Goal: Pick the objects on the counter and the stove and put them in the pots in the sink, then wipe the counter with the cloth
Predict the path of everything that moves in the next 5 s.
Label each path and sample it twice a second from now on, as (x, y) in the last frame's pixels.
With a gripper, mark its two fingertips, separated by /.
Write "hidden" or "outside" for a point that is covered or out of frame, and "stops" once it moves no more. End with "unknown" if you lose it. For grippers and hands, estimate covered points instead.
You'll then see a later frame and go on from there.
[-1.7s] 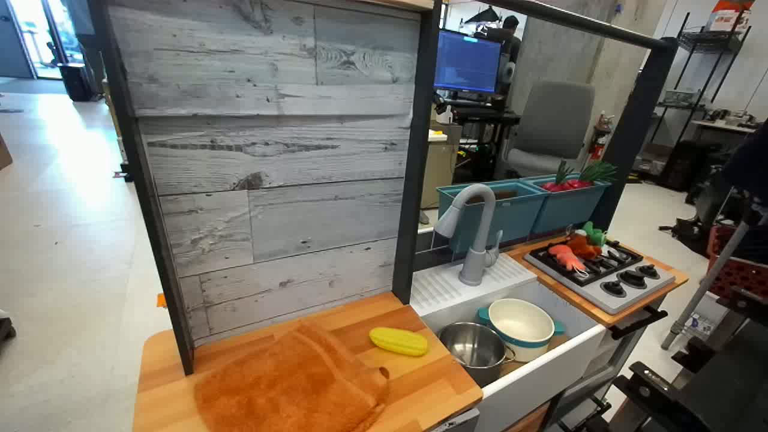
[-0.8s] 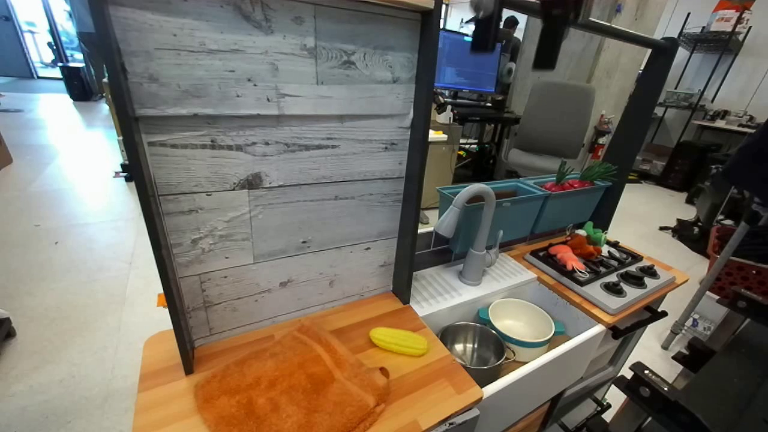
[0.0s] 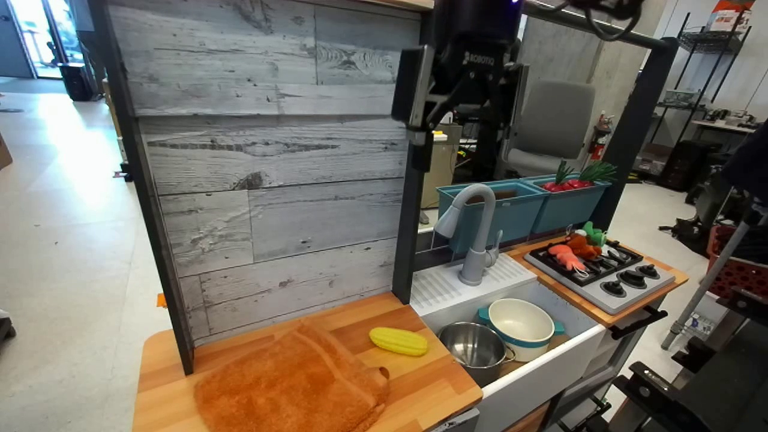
yellow toy corn: (398, 342) (398, 342) (398, 342) (398, 342) (398, 342) (398, 342) (399, 342) (401, 342) (428, 312) (493, 289) (530, 300)
gripper: (482, 163)/(425, 171) (428, 252)/(374, 275) (435, 272)/(389, 304) (448, 263)/(428, 298) (423, 264)/(398, 295) (404, 300)/(371, 329) (398, 322)/(374, 343) (391, 331)/(379, 341) (410, 309)/(396, 315) (499, 276)/(486, 280) (530, 297)/(515, 301)

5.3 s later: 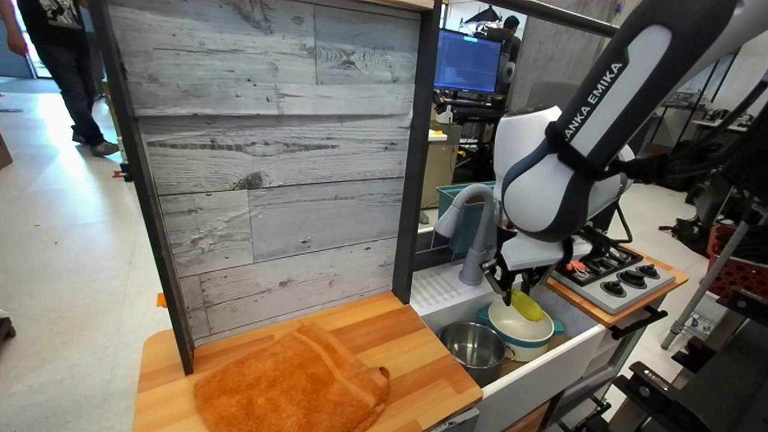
yellow toy corn: (524, 304) (506, 327) stops
pink plush toy: (566, 257) (566, 257) (566, 257) (566, 257) (566, 257) (566, 257) (566, 257) (566, 257) (567, 257) (553, 253) (543, 261)
gripper: (524, 299)/(509, 302) (529, 286)/(496, 296) (546, 206)/(504, 220) (553, 212)/(509, 226) (601, 229)/(554, 238) (611, 232)/(564, 237) (600, 248)/(554, 246) (590, 254)/(558, 251) (569, 254)/(561, 253) (554, 250)/(552, 250) (538, 251)/(535, 251)

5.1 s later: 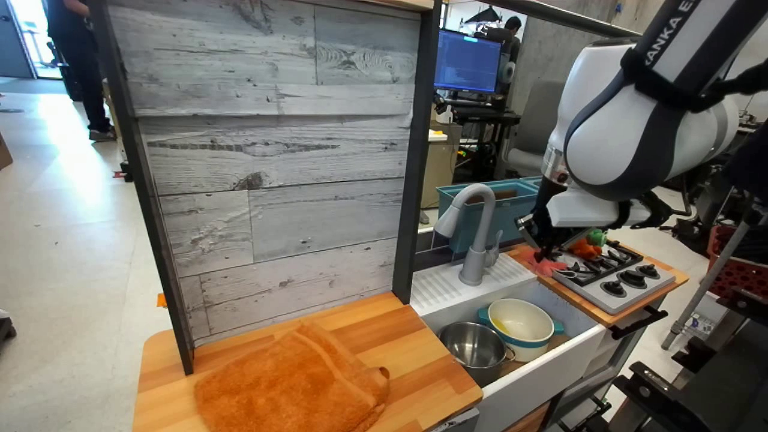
pink plush toy: (541, 264) (521, 324) stops
gripper: (542, 258)/(539, 258) (571, 267)/(546, 270) (635, 205)/(589, 219) (670, 187)/(625, 206) (644, 216)/(595, 220) (648, 231)/(601, 224) (633, 231)/(589, 221) (613, 244)/(571, 236) (598, 250)/(569, 244) (582, 246)/(573, 245) (582, 247)/(575, 245)

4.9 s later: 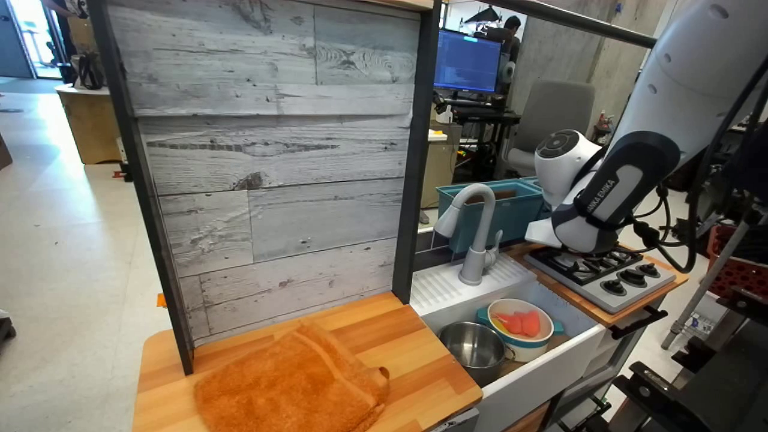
rust-orange plush toy: hidden hidden hidden hidden (536, 278) (506, 298) (479, 302) (472, 323) (466, 343) (463, 352) (463, 352)
gripper: (582, 247)/(575, 245) (583, 247)/(575, 245) (584, 240)/(576, 237) (556, 239)/(548, 236) (539, 276)/(531, 274) (510, 296)/(502, 294) (481, 301)/(472, 300) (509, 300)/(477, 299) (556, 245)/(508, 249) (632, 206)/(583, 215) (630, 210)/(583, 219)

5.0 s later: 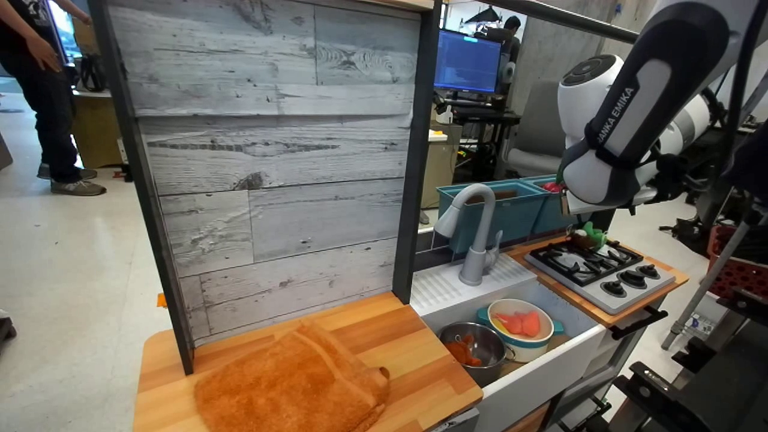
gripper: (630, 210)/(583, 219) (643, 221)/(597, 226) (632, 227)/(590, 224) (597, 249)/(563, 242) (596, 250)/(572, 245) (598, 249)/(564, 241) (601, 249)/(564, 240) (611, 234)/(573, 225) (606, 229)/(580, 223) (587, 229)/(584, 229) (592, 238)/(577, 235)

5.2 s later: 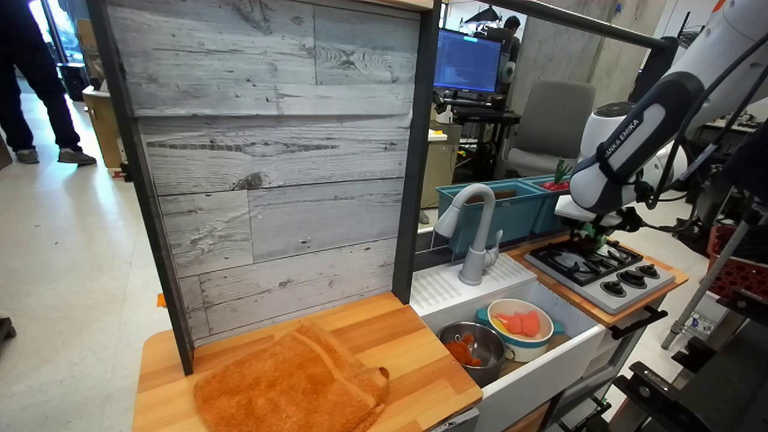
brown and white plush toy: (578, 244) (578, 244) (575, 226) (572, 210) (553, 234) (526, 277) (499, 320) (492, 332) (485, 343) (479, 354) (479, 354)
gripper: (595, 239)/(574, 235) (583, 237)/(581, 237) (581, 229)/(579, 229) (584, 200)/(582, 200) (571, 242)/(570, 243) (543, 292)/(542, 293) (520, 311)/(517, 313) (524, 277)/(504, 286) (562, 207)/(530, 218) (596, 211)/(561, 221) (647, 209)/(607, 212)

